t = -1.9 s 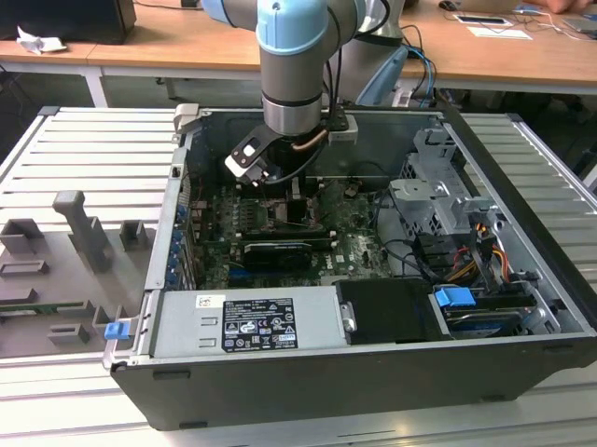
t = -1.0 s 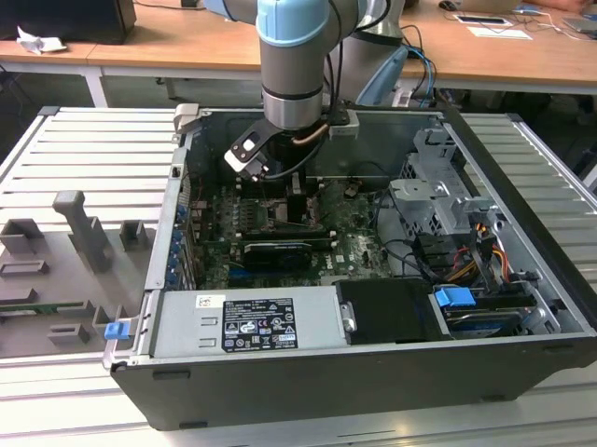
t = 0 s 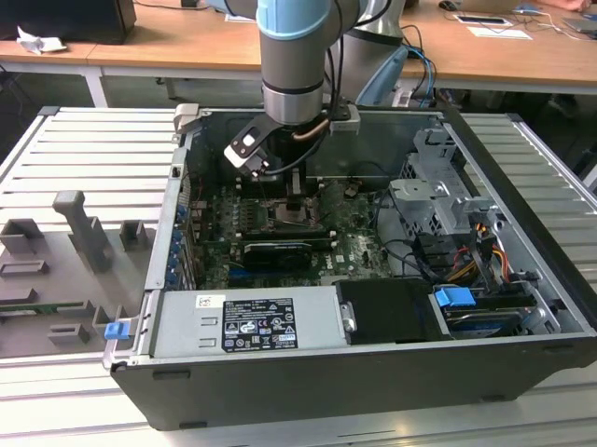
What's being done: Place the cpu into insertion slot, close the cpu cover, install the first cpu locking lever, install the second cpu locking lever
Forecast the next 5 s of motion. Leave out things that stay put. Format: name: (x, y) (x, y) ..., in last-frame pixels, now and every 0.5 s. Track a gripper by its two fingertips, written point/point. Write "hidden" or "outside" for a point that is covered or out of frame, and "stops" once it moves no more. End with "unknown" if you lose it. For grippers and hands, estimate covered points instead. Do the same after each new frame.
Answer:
gripper: (295, 213)/(295, 212) (295, 212)/(295, 211) (295, 211)/(295, 211) (295, 210)/(295, 209) (295, 208)/(295, 207) (295, 206)/(295, 206) (299, 204)/(299, 203) (300, 191)/(300, 191) (305, 188)/(305, 188) (306, 179)/(306, 179) (308, 175)/(308, 174)

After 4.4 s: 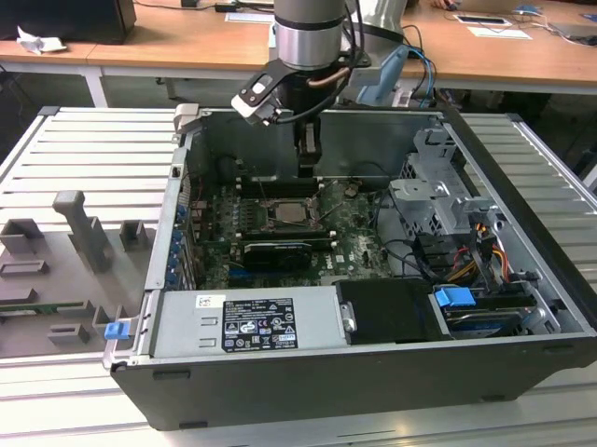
gripper: (306, 179)/(306, 179) (308, 176)/(308, 176) (310, 173)/(310, 173) (318, 175)/(318, 175) (323, 184)/(323, 184) (330, 188)/(330, 188) (340, 189)/(340, 188) (346, 188)/(346, 188) (352, 189)/(352, 188) stops

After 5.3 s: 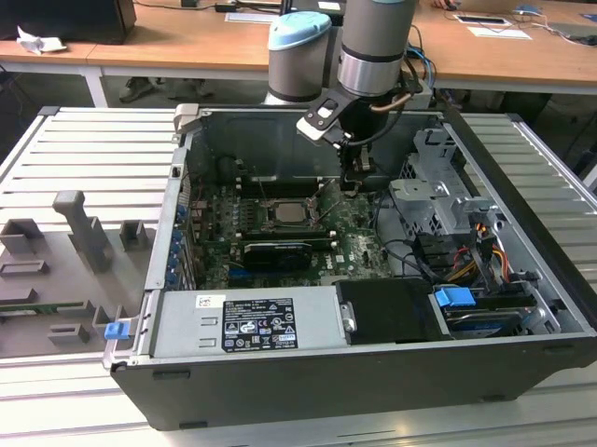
metal cpu cover: (326, 199) (324, 198) (322, 197) (319, 196) (317, 195) (308, 200) (299, 208) (291, 213) stops
gripper: (348, 192)/(348, 192) (348, 192)/(347, 192) (347, 192)/(347, 192) (341, 192)/(341, 192) (334, 193)/(334, 192) (327, 194)/(327, 194) (315, 197)/(315, 197) (306, 200)/(305, 200) (301, 200)/(301, 200) (296, 200)/(296, 200) (294, 200)/(294, 199)

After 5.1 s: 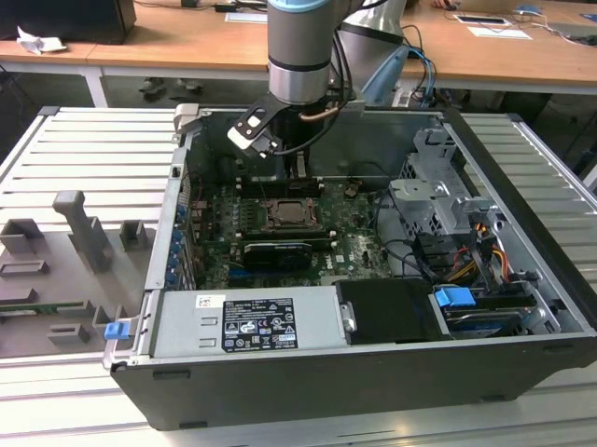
gripper: (294, 199)/(294, 199) (294, 199)/(294, 199) (295, 199)/(294, 198) (295, 198)/(295, 198) (295, 197)/(295, 197) (295, 197)/(295, 197) (295, 196)/(295, 195) (295, 194)/(295, 194) (295, 192)/(295, 191) (296, 187)/(296, 186) (296, 181)/(296, 180)

